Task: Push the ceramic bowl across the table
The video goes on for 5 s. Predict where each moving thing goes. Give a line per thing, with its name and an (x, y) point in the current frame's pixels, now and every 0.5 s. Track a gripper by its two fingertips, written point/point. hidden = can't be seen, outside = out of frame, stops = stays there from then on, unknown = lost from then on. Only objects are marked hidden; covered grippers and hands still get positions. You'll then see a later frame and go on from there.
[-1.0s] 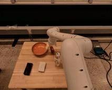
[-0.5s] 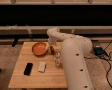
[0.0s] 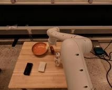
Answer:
orange ceramic bowl: (40, 49) (40, 49) (40, 49) (40, 49) (40, 49) (40, 49) (40, 49) (40, 49) (40, 49) (39, 51) (39, 54)
robot's right gripper: (46, 50)/(55, 46) (46, 50)/(55, 46) (46, 50)/(55, 46) (46, 50)/(55, 46) (37, 50)/(45, 45) (33, 52)/(41, 46) (33, 54)/(40, 48) (32, 56)/(40, 50) (30, 60)/(38, 54) (28, 65)/(36, 58) (28, 70)/(35, 62)

